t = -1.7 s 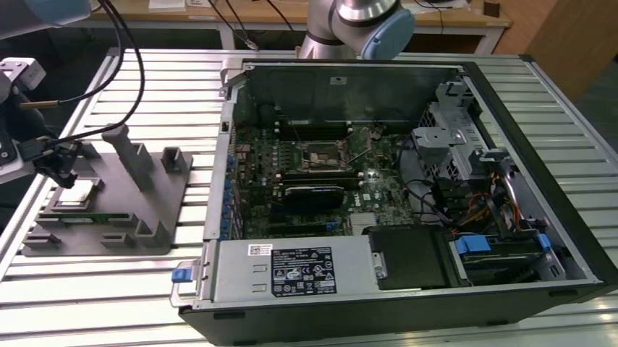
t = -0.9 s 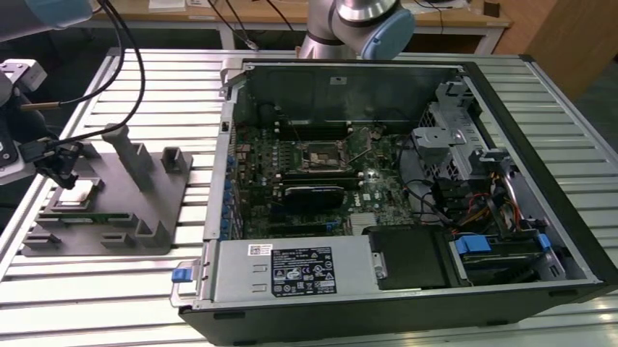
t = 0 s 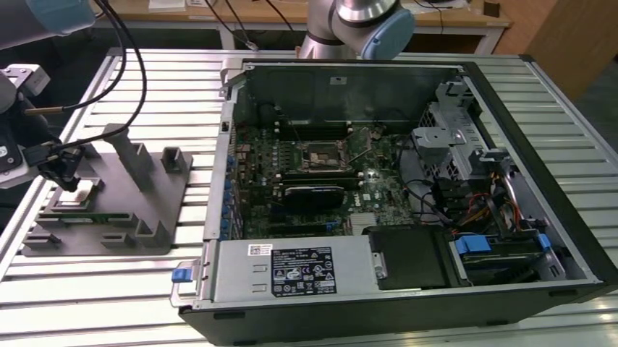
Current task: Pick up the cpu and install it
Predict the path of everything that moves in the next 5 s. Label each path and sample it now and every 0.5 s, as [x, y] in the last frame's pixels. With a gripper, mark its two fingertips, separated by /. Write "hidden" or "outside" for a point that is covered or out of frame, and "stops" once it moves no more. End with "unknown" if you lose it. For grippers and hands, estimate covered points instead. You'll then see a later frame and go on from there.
gripper: [74, 186]/[73, 186] [74, 186]/[73, 186] [78, 186]/[70, 186] [84, 186]/[63, 185] [87, 185]/[58, 185] [88, 185]/[58, 185] [89, 187]/[59, 187] [90, 188]/[60, 188] stops

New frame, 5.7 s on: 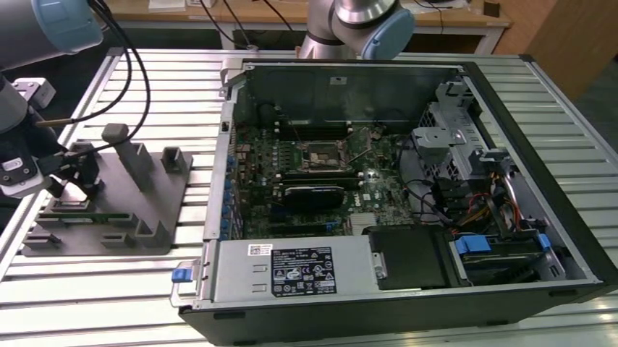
silver square CPU: [76, 192] [76, 192] [76, 192] [76, 192] [76, 192] [72, 188] [68, 184] [65, 180] [61, 177] [58, 173] [54, 169]
gripper: [93, 192]/[64, 193] [93, 192]/[64, 193] [93, 192]/[64, 193] [92, 193]/[66, 193] [92, 193]/[66, 193] [90, 189]/[63, 190] [87, 186]/[59, 186] [83, 182]/[55, 183] [80, 178]/[52, 179] [77, 174]/[48, 175] [74, 172]/[45, 172]

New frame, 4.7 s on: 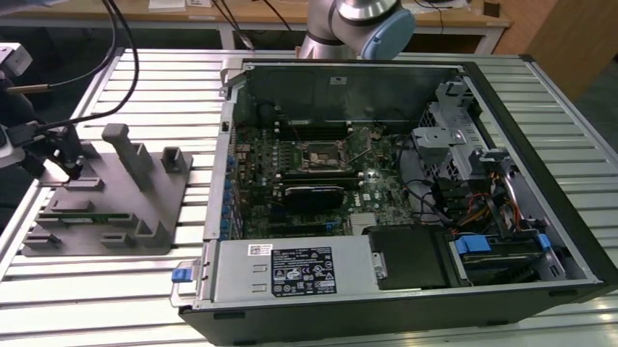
silver square CPU: [57, 172] [53, 168] [48, 164] [44, 161] [39, 157] [35, 153] [32, 149] [27, 145] [22, 140] [16, 133] [11, 126]
gripper: [76, 173]/[47, 174] [73, 170]/[44, 171] [70, 167]/[41, 167] [66, 162]/[36, 163] [62, 157]/[31, 158] [59, 153]/[28, 154] [56, 150]/[24, 150] [52, 145]/[20, 146] [48, 140]/[15, 141] [43, 135]/[10, 135] [38, 128]/[4, 128]

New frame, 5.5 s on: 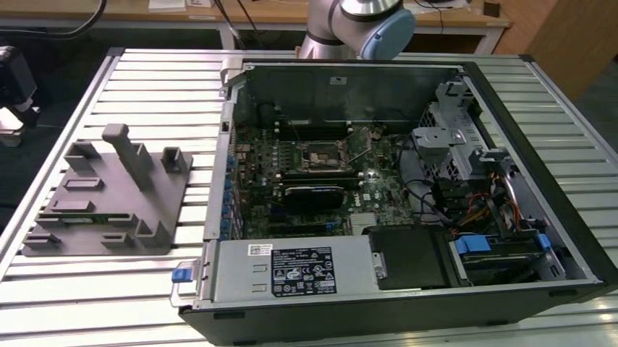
silver square CPU: [5, 120] [3, 115] [2, 110] [1, 106] [0, 103] [1, 102] [4, 102] [13, 102] [22, 102] [32, 102] [42, 102]
gripper: [32, 121]/outside [26, 113]/outside [20, 106]/outside [19, 105]/outside [19, 104]/outside [25, 104]/outside [32, 104]/outside [41, 104]/[4, 105] [50, 104]/[14, 105] [60, 104]/[24, 105] [70, 104]/[34, 105]

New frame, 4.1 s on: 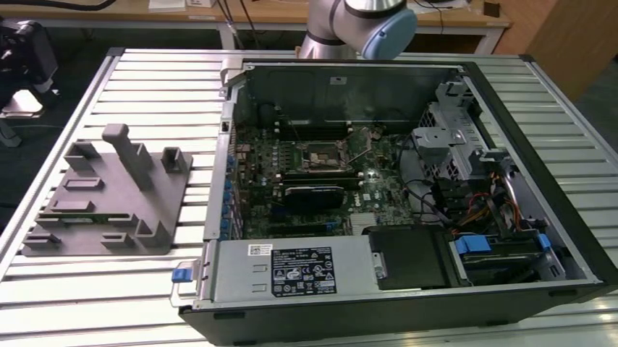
silver square CPU: [24, 102] [34, 102] [45, 102] [56, 101] [70, 101] [83, 101] [96, 100] [111, 100] [126, 100] [142, 100] [157, 99]
gripper: [52, 104]/[16, 105] [62, 104]/[26, 105] [72, 104]/[36, 105] [83, 104]/[47, 104] [95, 104]/[59, 104] [108, 103]/[72, 104] [121, 103]/[86, 104] [135, 103]/[100, 104] [150, 103]/[115, 103] [165, 103]/[130, 103] [180, 102]/[145, 103]

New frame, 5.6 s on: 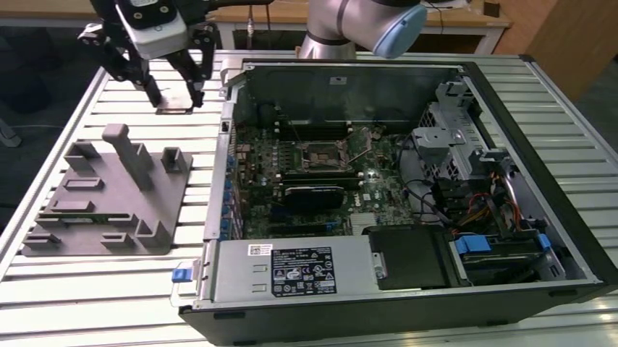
silver square CPU: [175, 99] [189, 99] [205, 99] [219, 98] [232, 98] [241, 99] [251, 101] [261, 103] [270, 105] [279, 107] [288, 110]
gripper: [198, 102]/[163, 103] [212, 102]/[177, 102] [226, 102]/[192, 102] [239, 101]/[205, 102] [250, 102]/[217, 102] [259, 103]/[226, 103] [269, 104]/[236, 105] [279, 106]/[247, 106] [288, 109]/[257, 109] [296, 111]/[265, 112] [304, 113]/[274, 114]

